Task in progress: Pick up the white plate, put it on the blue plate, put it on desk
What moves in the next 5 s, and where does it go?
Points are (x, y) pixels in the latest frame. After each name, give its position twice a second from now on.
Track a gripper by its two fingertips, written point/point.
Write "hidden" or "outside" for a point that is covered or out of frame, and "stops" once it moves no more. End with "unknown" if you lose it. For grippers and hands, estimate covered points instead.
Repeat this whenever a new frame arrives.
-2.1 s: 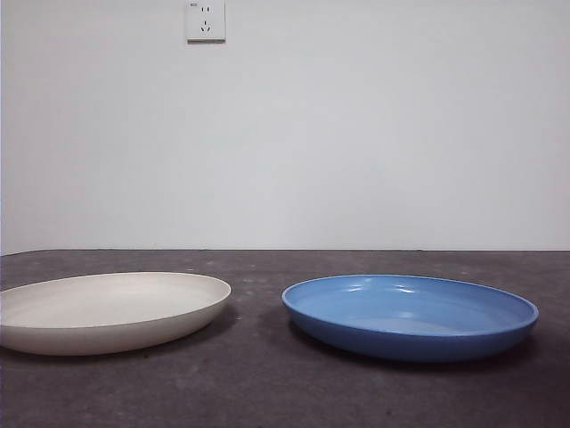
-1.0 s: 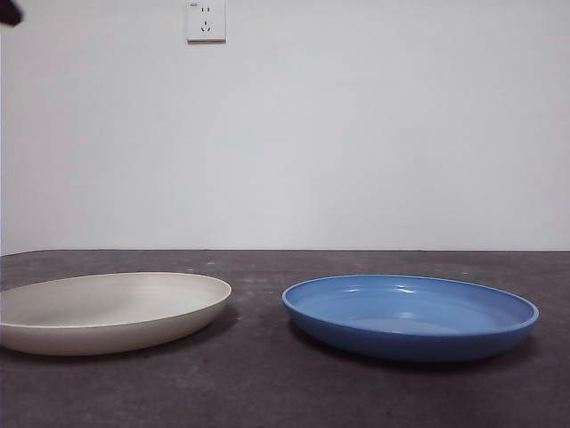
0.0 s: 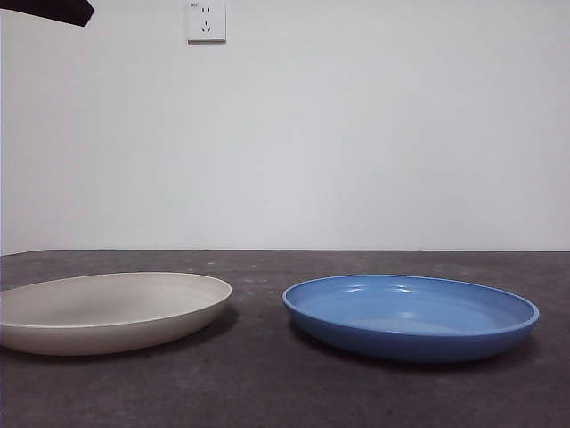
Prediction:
white plate: (105, 313) (105, 313) (105, 313) (105, 313) (105, 313) (105, 313) (105, 313) (105, 313) (105, 310) (140, 285) (200, 246)
left gripper: (94, 12)/(85, 25) (72, 46)/(67, 53) (46, 57)/(42, 64) (27, 74)/(9, 88) (55, 125)/(2, 159) (69, 201)/(0, 243) (72, 251)/(0, 293) (60, 275)/(0, 310) (31, 305)/(1, 321) (52, 286)/(35, 294) (106, 236)/(90, 240)

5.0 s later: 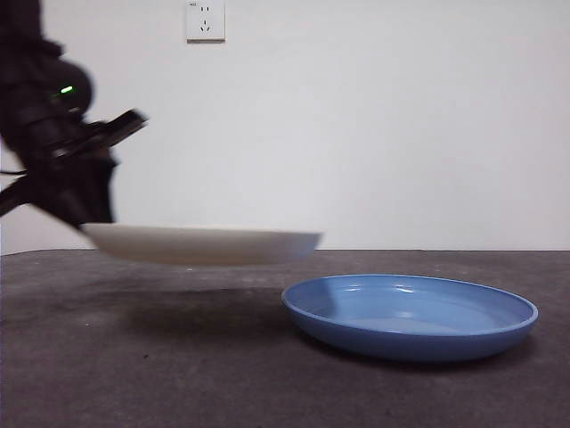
white plate: (202, 244) (339, 217) (408, 254) (413, 274) (412, 290) (404, 301) stops
left gripper: (109, 234)/(92, 238) (233, 207)/(220, 216) (301, 243)/(289, 249) (304, 259)/(291, 267) (320, 261)/(286, 281) (341, 254)/(274, 291) (344, 187)/(268, 236) (315, 110)/(235, 165) (242, 0)/(165, 12) outside outside

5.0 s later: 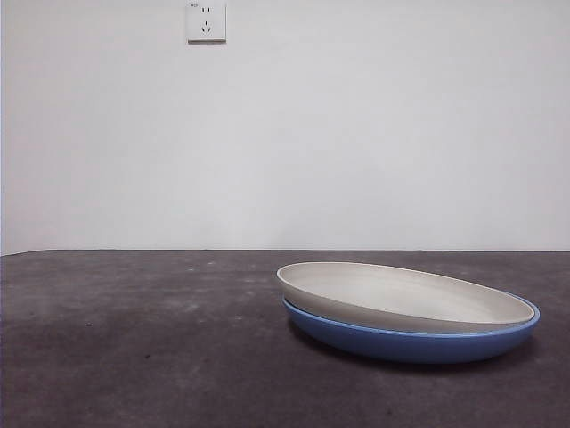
white plate: (404, 301) (404, 301) (404, 301) (404, 301) (404, 302) (400, 301) (386, 283) (320, 240) (278, 259) (282, 294) (284, 300)
blue plate: (410, 317) (410, 317) (410, 317) (410, 317) (409, 318) (407, 317) (392, 299) (326, 256) (286, 275) (289, 310) (289, 316)
right gripper: outside (477, 131)/(554, 192) (441, 232)/(527, 287) (444, 266)/(529, 310) (449, 286)/(523, 322) (496, 310)/(507, 313) (480, 282)/(491, 285) (416, 241)/(428, 244) (379, 260)/(392, 261) (381, 291)/(395, 292) (376, 282)/(414, 290)

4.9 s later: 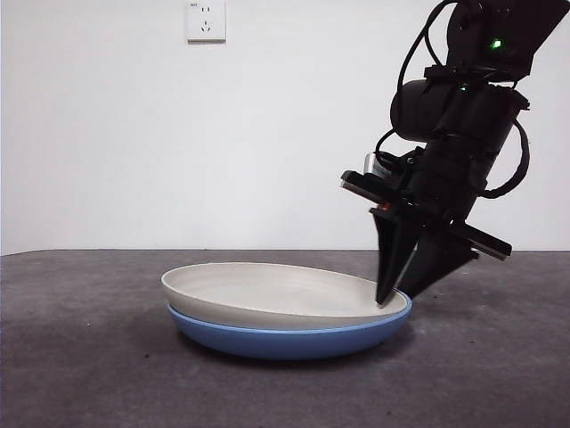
right gripper: (379, 303)/(399, 303) (370, 229)/(452, 256) (436, 70)/(535, 112) outside outside outside outside outside outside outside outside

